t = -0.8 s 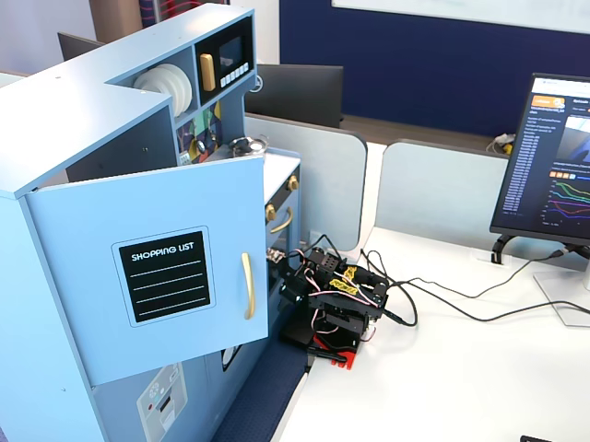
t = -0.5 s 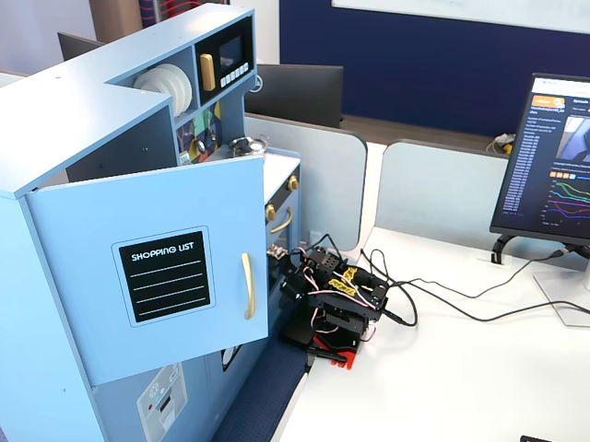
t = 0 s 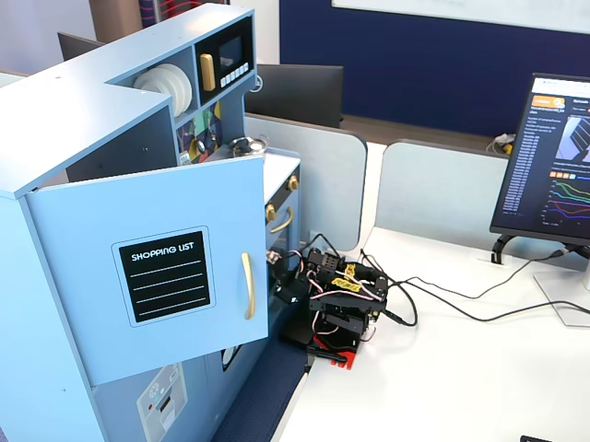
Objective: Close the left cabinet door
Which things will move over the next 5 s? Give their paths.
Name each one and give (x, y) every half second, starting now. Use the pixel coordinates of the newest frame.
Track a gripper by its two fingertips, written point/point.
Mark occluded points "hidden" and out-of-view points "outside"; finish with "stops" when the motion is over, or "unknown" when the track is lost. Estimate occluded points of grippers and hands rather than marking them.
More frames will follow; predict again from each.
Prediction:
light blue cabinet door with shopping list: (159, 266) (159, 266) (159, 266) (159, 266) (159, 266) (158, 265) (151, 258) (132, 245) (116, 239) stops
black robot gripper: (269, 307)/(274, 310) (262, 292)/(269, 299) (266, 278)/(277, 285) (279, 284)/(292, 292) (281, 298)/(295, 307) (271, 310)/(283, 319) (247, 297)/(260, 304) (204, 271)/(210, 280) (181, 255)/(184, 265) (212, 255)/(218, 265) (232, 247)/(237, 255)

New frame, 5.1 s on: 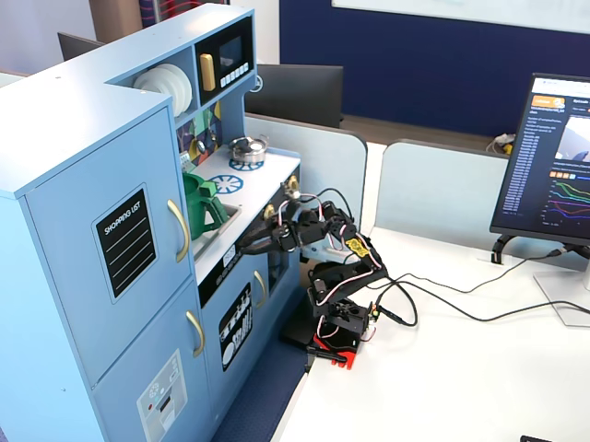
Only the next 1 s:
black robot gripper: (236, 245)/(240, 252) (256, 283)/(260, 285) (271, 300)/(275, 302)

